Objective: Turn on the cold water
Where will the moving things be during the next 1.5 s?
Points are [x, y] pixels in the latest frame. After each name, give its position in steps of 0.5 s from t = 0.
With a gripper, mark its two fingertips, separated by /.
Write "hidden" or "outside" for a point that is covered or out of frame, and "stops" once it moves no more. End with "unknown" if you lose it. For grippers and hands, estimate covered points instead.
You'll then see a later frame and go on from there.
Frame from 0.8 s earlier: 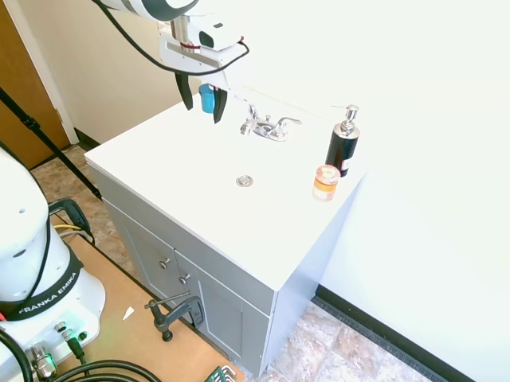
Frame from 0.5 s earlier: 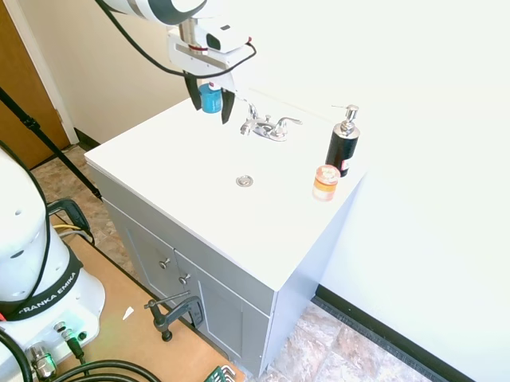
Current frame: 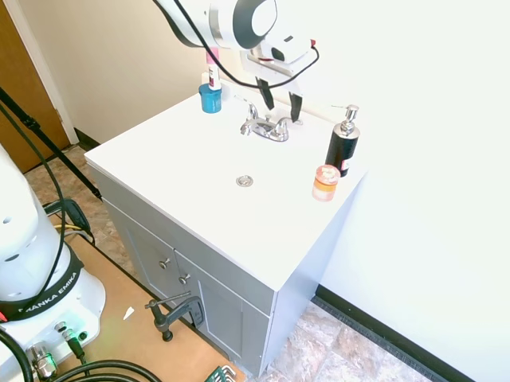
robot gripper: [271, 110]/[294, 122] [297, 114]/[320, 125] [293, 120]/[317, 131] [288, 127]/[312, 138]

